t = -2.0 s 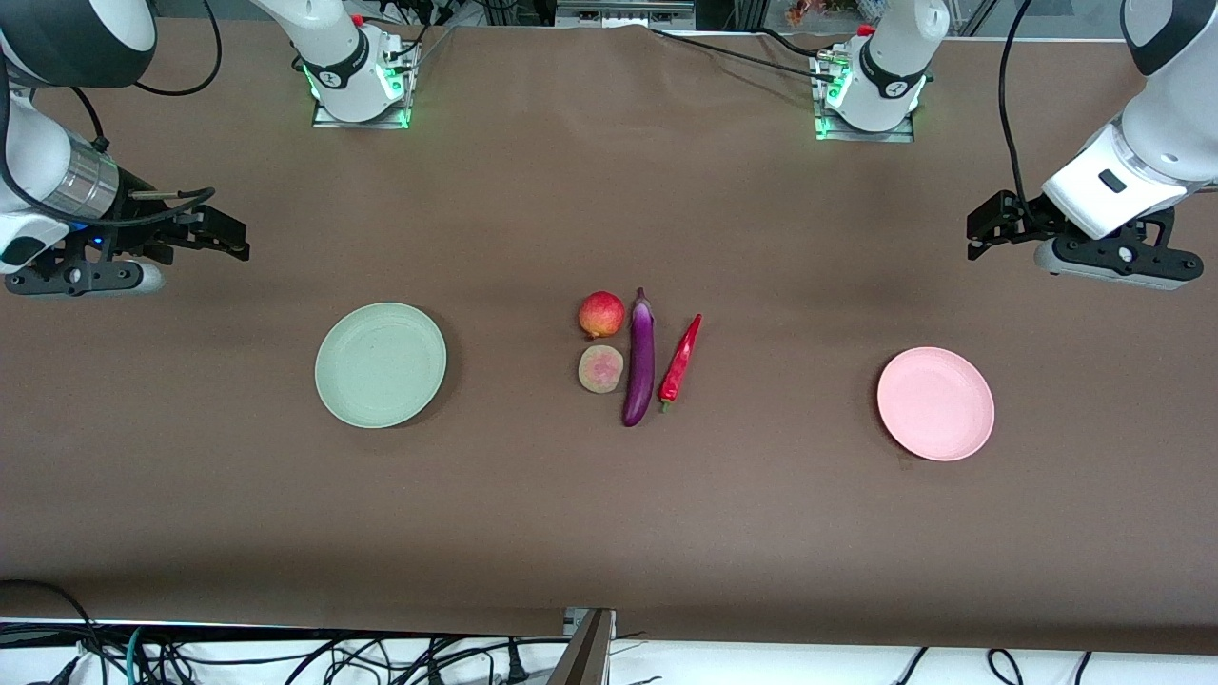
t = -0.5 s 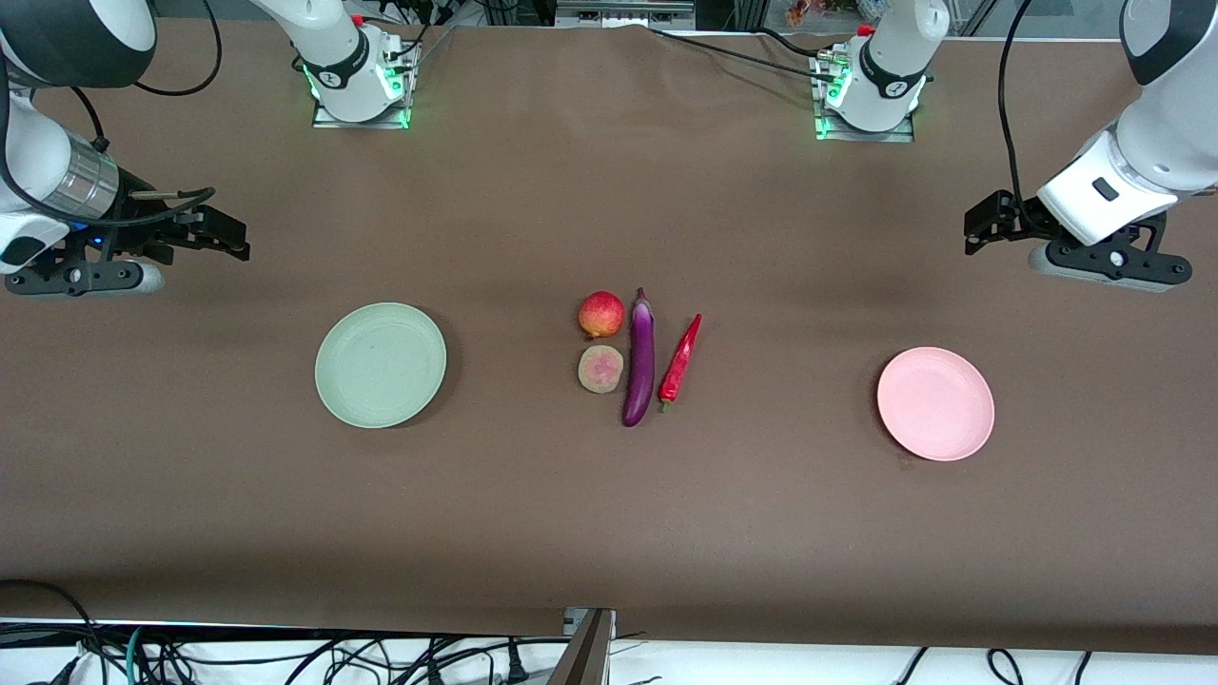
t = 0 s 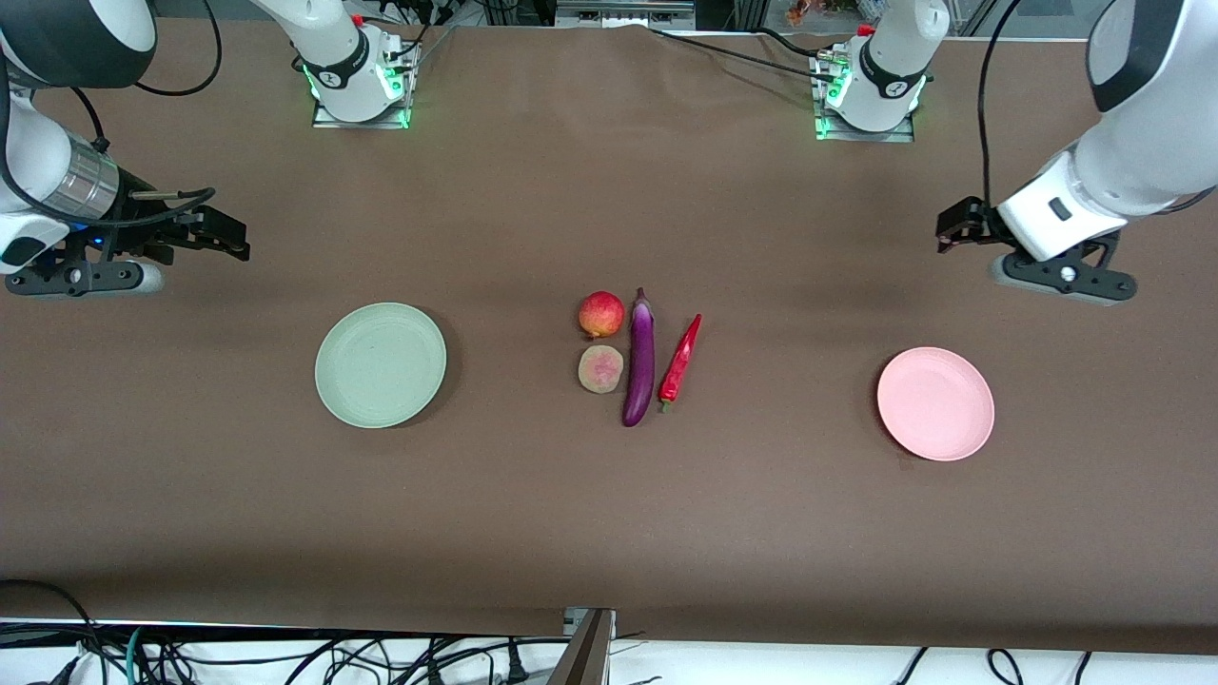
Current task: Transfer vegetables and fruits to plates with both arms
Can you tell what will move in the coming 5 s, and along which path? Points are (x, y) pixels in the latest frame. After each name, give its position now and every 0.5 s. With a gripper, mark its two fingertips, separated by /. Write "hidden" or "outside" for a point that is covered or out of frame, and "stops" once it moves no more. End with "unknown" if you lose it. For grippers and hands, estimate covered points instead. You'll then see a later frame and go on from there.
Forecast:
red chili pepper: (679, 362) (679, 362) (679, 362) (679, 362) (679, 362) (770, 371) (864, 380) (930, 390) (945, 398) stops
robot's left gripper: (944, 246)/(1014, 261) (800, 265)/(858, 293) (702, 332)/(749, 360) (660, 339)/(701, 366) (667, 350)/(694, 368) (676, 361)/(687, 368) (804, 371)/(818, 376) (940, 384)/(954, 388) (928, 386)/(959, 398) (897, 382)/(949, 404) (862, 371)/(913, 394)
robot's right gripper: (175, 259)/(244, 255) (174, 259)/(244, 256) (175, 259)/(244, 256) (175, 260)/(244, 256) (175, 260)/(244, 256) (175, 263)/(244, 260) (239, 276)/(306, 266) (343, 305)/(403, 296) (519, 299)/(575, 304) (561, 310)/(612, 312) (572, 315)/(621, 319)

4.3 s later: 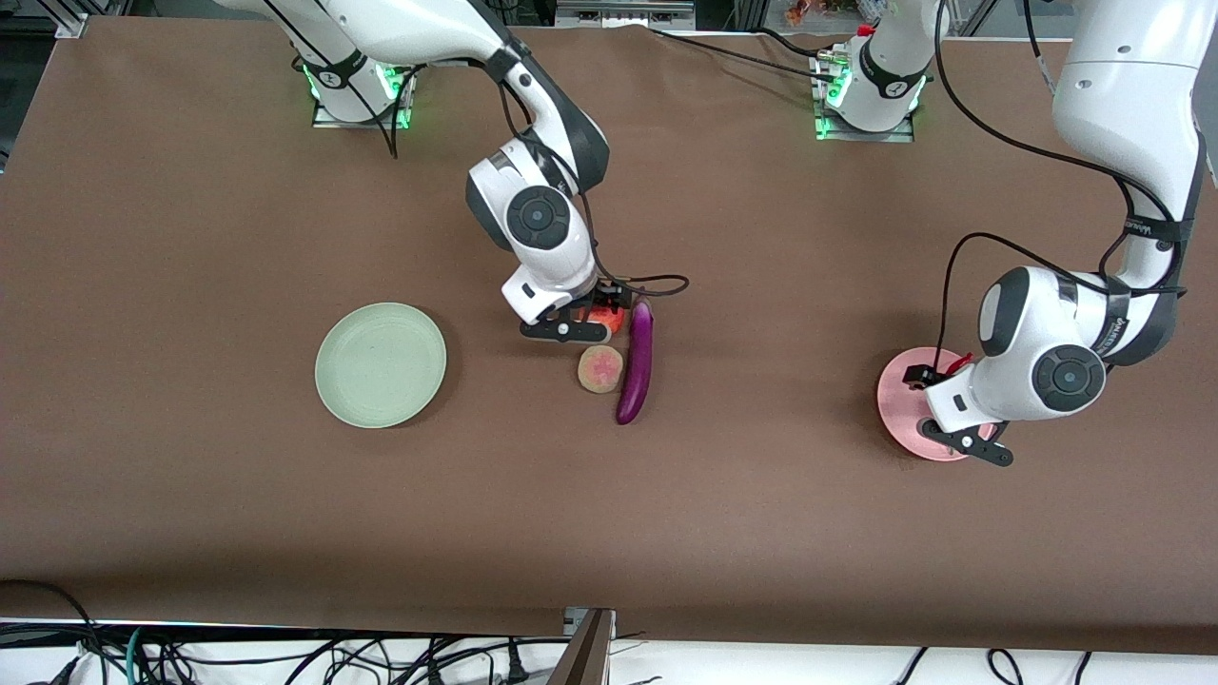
purple eggplant: (636, 360) (636, 360) (636, 360) (636, 360) (636, 360) (636, 360) (682, 366) (784, 369) (902, 367) (937, 369) (931, 375)
red pomegranate: (601, 314) (597, 319) (593, 324) (533, 336) (389, 357) (348, 378) hidden hidden (346, 379) stops
pale pink peach: (599, 369) (599, 369) (599, 369) (599, 369) (599, 369) (599, 369) (599, 369) (599, 369) (599, 369) (599, 369) (567, 375)
robot's left gripper: (913, 384)/(965, 405) (869, 375)/(920, 398) (850, 369)/(901, 391) (755, 343)/(807, 361) (651, 336)/(700, 352) (623, 336)/(668, 351) (659, 350)/(677, 356) (775, 355)/(795, 357) (909, 348)/(929, 348) (928, 355)/(950, 356) (918, 362)/(972, 365)
robot's right gripper: (560, 306)/(611, 309) (569, 315)/(619, 318) (577, 320)/(617, 323) (513, 334)/(557, 337) (362, 368)/(407, 360) (324, 385)/(366, 375) (342, 385)/(388, 376) (467, 359)/(512, 364) (565, 357)/(607, 368) (577, 360)/(618, 370) (569, 364)/(606, 373)

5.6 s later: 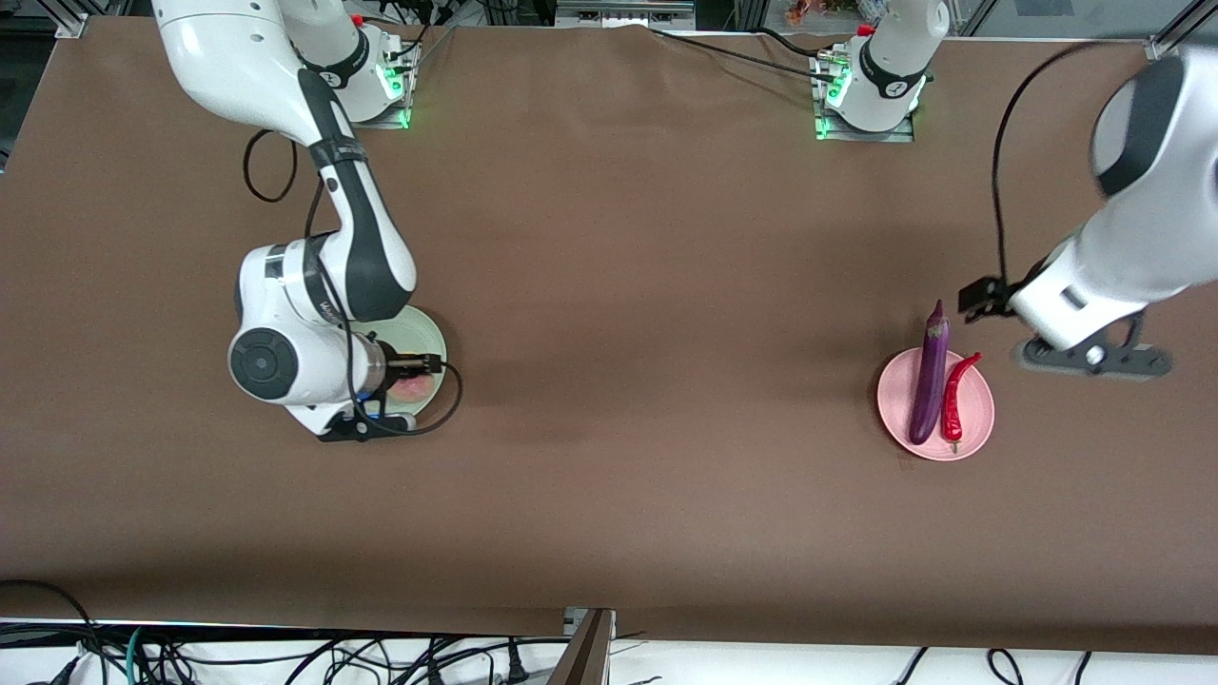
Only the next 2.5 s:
pale pink peach: (409, 379) (398, 369) (381, 369) stops
robot's left gripper: (967, 319)/(1043, 325) (1004, 293)/(1084, 296) (1007, 259)/(1087, 259) stops
robot's right gripper: (391, 371)/(432, 368) (368, 367)/(411, 361) (325, 375)/(376, 366) (264, 336)/(324, 327) (192, 245)/(261, 234) (176, 224)/(248, 214)

